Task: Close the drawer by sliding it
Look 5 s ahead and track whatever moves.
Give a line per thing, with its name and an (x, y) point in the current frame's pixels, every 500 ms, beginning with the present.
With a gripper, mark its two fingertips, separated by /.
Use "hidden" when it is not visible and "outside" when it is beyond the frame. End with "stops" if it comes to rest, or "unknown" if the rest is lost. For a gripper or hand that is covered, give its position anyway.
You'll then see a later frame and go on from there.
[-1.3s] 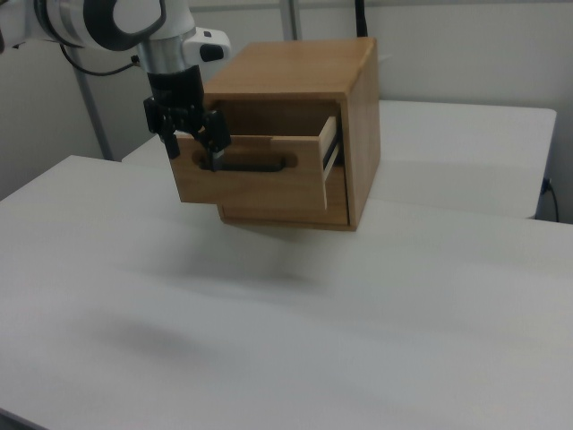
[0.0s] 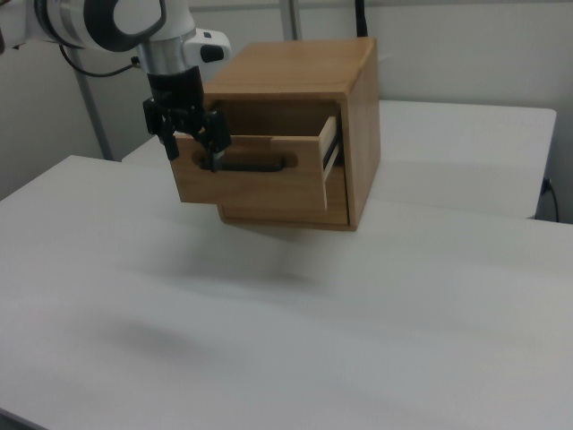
wooden drawer with black handle: (259, 156) (259, 156) (260, 154) (264, 147) (269, 140) (275, 128) (280, 117) stops
gripper: (216, 170)/(177, 159) (222, 175)/(177, 170) (227, 187)/(214, 185) (234, 179)/(234, 179) (256, 167)/(255, 167) (270, 144)/(270, 144) (279, 140)/(279, 140) (279, 139)/(279, 139) (252, 155)/(251, 155) (215, 170)/(210, 169) (212, 174)/(178, 165)

